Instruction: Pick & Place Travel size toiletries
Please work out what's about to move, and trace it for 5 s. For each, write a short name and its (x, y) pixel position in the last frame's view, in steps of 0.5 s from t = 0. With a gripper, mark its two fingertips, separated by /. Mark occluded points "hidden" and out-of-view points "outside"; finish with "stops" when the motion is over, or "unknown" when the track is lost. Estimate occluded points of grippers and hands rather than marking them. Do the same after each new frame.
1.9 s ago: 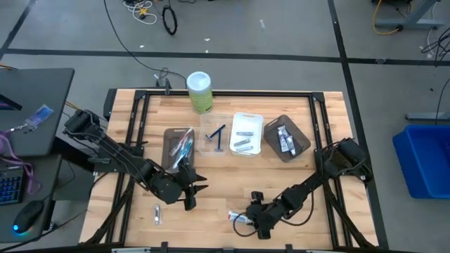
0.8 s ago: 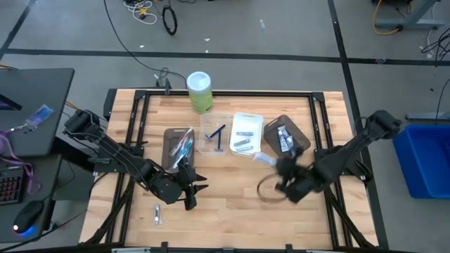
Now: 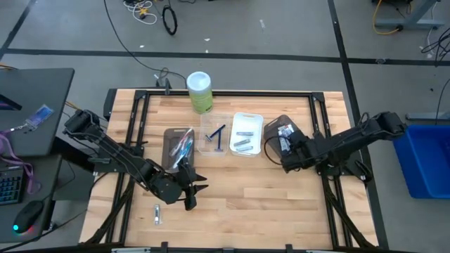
silver nail clipper: (157, 214) (157, 214) (157, 214) (158, 214) (160, 212) (162, 210) hidden hidden hidden (240, 129) (241, 128)
robot's left gripper: (207, 180)/(208, 185) (204, 184)/(206, 189) (170, 188)/(177, 193) (152, 209)/(162, 209) (150, 211)/(159, 211) (153, 208)/(157, 208) (200, 175)/(202, 176) (226, 138)/(227, 140) (239, 127)/(240, 130) (239, 126)/(243, 132) (237, 129)/(237, 131)
robot's right gripper: (295, 143)/(298, 141) (290, 144)/(297, 141) (272, 135)/(279, 129) (268, 137)/(275, 128) (261, 133)/(268, 126) (262, 134)/(268, 127) (259, 133)/(265, 126) (258, 159)/(258, 151) (260, 160)/(261, 153) (260, 160)/(261, 153) (257, 158)/(257, 152)

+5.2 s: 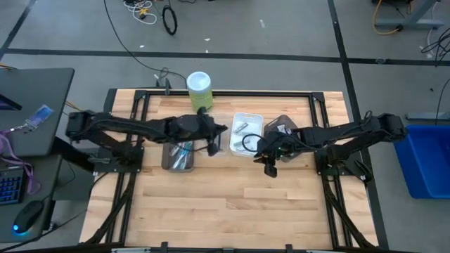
robot's left gripper: (228, 128)/(228, 128) (204, 123)/(204, 124) (184, 115)/(184, 115) (164, 113)/(164, 114) (149, 115)/(149, 116) (149, 123)/(149, 124) (166, 132)/(166, 133) (172, 137)/(172, 137) stops
robot's right gripper: (254, 161)/(254, 157) (251, 160)/(251, 160) (278, 140)/(278, 140) (306, 135)/(306, 135) (312, 139)/(312, 139) (323, 139)/(323, 139) (302, 147)/(302, 147) (292, 157)/(292, 157) (285, 159)/(285, 159) (283, 151)/(283, 151) (283, 151)/(283, 151)

